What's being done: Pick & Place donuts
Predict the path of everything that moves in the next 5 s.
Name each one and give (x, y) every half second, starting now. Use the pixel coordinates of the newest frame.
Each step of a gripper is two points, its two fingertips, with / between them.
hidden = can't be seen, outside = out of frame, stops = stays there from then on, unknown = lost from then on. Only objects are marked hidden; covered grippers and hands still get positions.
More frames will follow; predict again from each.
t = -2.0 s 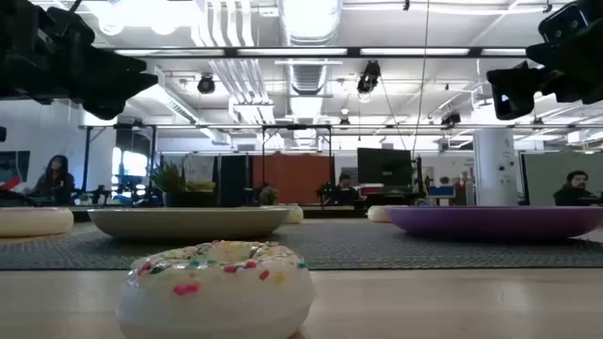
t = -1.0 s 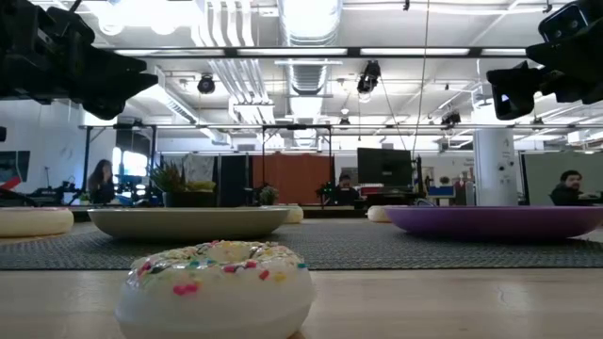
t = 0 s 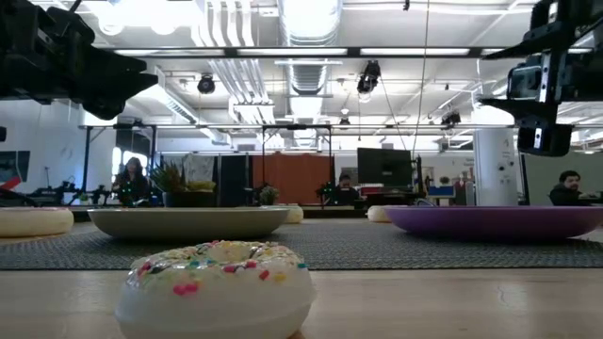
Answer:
large pale pink donut: (392, 214) (392, 214) (392, 214) (392, 214) (393, 214) (402, 194) (438, 182) (457, 212) stops
robot's right gripper: (479, 65)/(478, 101) (448, 136)/(459, 162) (413, 166)/(433, 181) (394, 196)/(414, 204) (390, 216)/(413, 220) (400, 204)/(401, 204) (457, 176)/(458, 177) (454, 185)/(465, 194) (331, 166)/(346, 178) (290, 191)/(311, 199) (284, 204)/(303, 209)

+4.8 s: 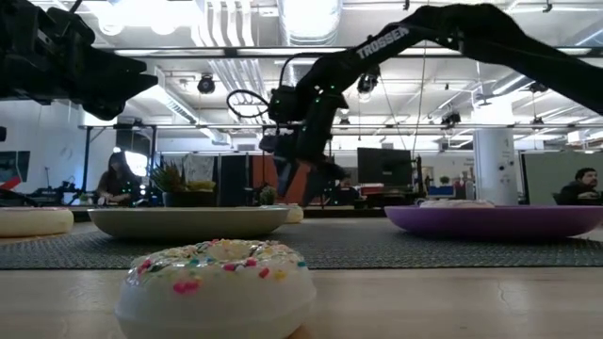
robot's left gripper: (154, 90)/(146, 81) (154, 90)/(146, 81) (154, 90)/(146, 81) (156, 91)/(150, 81) (160, 81)/(159, 63) (206, 85)/(210, 70) (257, 155)/(267, 146) (266, 186)/(275, 184) (263, 167)/(273, 166) (258, 191)/(274, 189) (256, 215)/(272, 212)
robot's right gripper: (280, 199)/(300, 206) (287, 204)/(303, 208) (260, 176)/(278, 186) (273, 90)/(284, 103) (329, 85)/(343, 98) (363, 78)/(379, 93) (383, 91)/(399, 103) (390, 87)/(404, 99) (393, 85)/(404, 95) stops

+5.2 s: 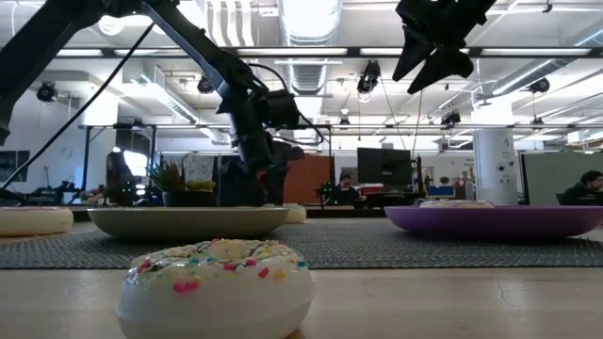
large blue frosted donut: (284, 214) (293, 201) (375, 120) (462, 148) (517, 178) (526, 199) (529, 206) stops
large pink frosted donut: (24, 222) (24, 222) (24, 222) (24, 222) (24, 222) (24, 222) (24, 222) (24, 222) (24, 222) (24, 222) (54, 208)
robot's left gripper: (267, 211)/(278, 209) (289, 191)/(289, 191) (367, 120)/(367, 120) (435, 139)/(435, 139) (483, 170)/(483, 170) (484, 187)/(508, 178) (368, 145)/(384, 142) (185, 149)/(198, 148) (37, 174)/(49, 180) (20, 204)/(33, 210) (24, 226)/(28, 228)
robot's right gripper: (395, 82)/(408, 93) (399, 76)/(412, 86) (429, 73)/(445, 80) (451, 74)/(467, 80) (475, 50)/(489, 61) (469, 58)/(483, 67) (473, 63)/(485, 72) (470, 73)/(481, 81) (451, 67)/(463, 77) (442, 80)/(455, 88) (436, 78)/(449, 87)

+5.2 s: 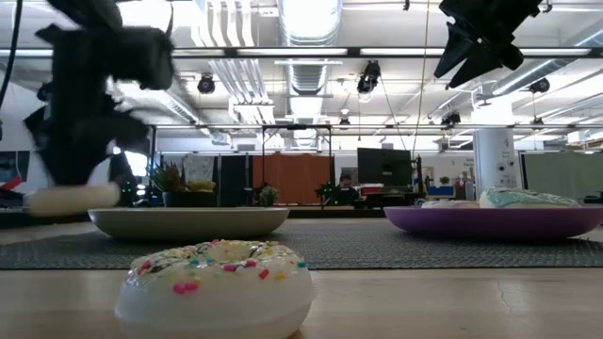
large blue frosted donut: (529, 206) (529, 206) (529, 206) (529, 206) (530, 208) (530, 208) (530, 208) (530, 208) (549, 207) (561, 206) (561, 206)
large pink frosted donut: (74, 199) (322, 116) (448, 163) (439, 192) (440, 198) (440, 199) (440, 199) (440, 199) (454, 198) (464, 198) (464, 198)
small blue frosted donut: hidden hidden hidden hidden hidden hidden hidden hidden (213, 154) (209, 183) hidden
beige plate: (189, 223) (189, 223) (189, 223) (189, 223) (189, 223) (189, 223) (189, 223) (189, 223) (206, 223) (218, 222) (218, 222)
purple plate: (497, 222) (497, 222) (497, 222) (496, 222) (496, 222) (496, 222) (496, 222) (496, 222) (514, 223) (526, 224) (526, 224)
gray woven placemat: (320, 245) (320, 245) (320, 245) (320, 245) (320, 245) (320, 245) (320, 245) (320, 245) (336, 244) (347, 244) (347, 244)
robot's left gripper: (78, 204)/(78, 204) (324, 130)/(324, 130) (435, 173)/(435, 173) (405, 199)/(429, 193) (334, 140)/(350, 137) (166, 153)/(182, 156) (97, 197)/(118, 199) (102, 223)/(115, 224) (191, 166)/(192, 166) (204, 207)/(207, 206) (167, 187)/(179, 188)
robot's right gripper: (436, 78)/(449, 87) (436, 76)/(449, 86) (456, 60)/(467, 73) (461, 56)/(472, 69) (461, 56)/(472, 69) (459, 54)/(469, 68) (450, 55)/(461, 69) (443, 69)/(455, 81) stops

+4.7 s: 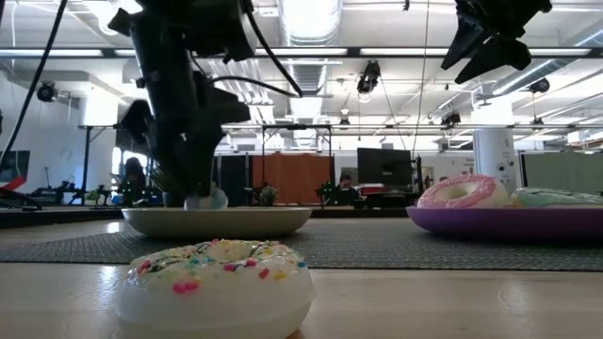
small red and white donut: hidden hidden hidden hidden (73, 79) hidden (259, 4) (257, 3) (256, 3) (280, 45) (260, 160)
robot's left gripper: (196, 195)/(206, 195) (150, 151)/(153, 146) outside outside (14, 157)/(14, 157) outside (262, 14)/(262, 13) (261, 19)/(261, 19) (261, 15)/(261, 14) (254, 88)/(261, 65) (209, 65)/(220, 50)
robot's right gripper: (443, 71)/(455, 82) (443, 70)/(455, 82) (443, 70)/(454, 82) (443, 70)/(454, 82) (399, 7)/(397, 36) outside/(338, 14) outside outside (268, 5)/(262, 5) (285, 47)/(285, 47) (264, 156)/(264, 156)

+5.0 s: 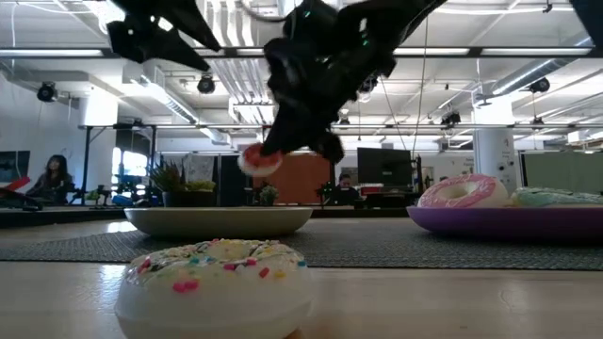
small red and white donut: (260, 160) (250, 206) hidden hidden hidden hidden hidden hidden hidden hidden hidden
small white donut with sprinkles: (216, 293) (216, 293) (216, 293) (216, 293) (213, 282) (223, 261) (232, 258) (231, 267) (228, 272) (216, 222) (196, 184)
robot's left gripper: (209, 65)/(220, 50) (192, 69)/(203, 55) (179, 84)/(186, 68) (186, 128)/(183, 101) (233, 201)/(214, 144) (251, 239)/(254, 217) (257, 202)/(264, 173) (227, 224)/(230, 213) (236, 260)/(237, 256) (233, 237)/(233, 237) (195, 189)/(195, 189)
robot's right gripper: (264, 156)/(264, 156) (252, 206)/(258, 210) (263, 189)/(275, 193) (338, 121)/(345, 127) (421, 119)/(426, 129) (425, 117)/(430, 127) (424, 118)/(429, 126) (424, 118)/(429, 126) (425, 119)/(430, 127) stops

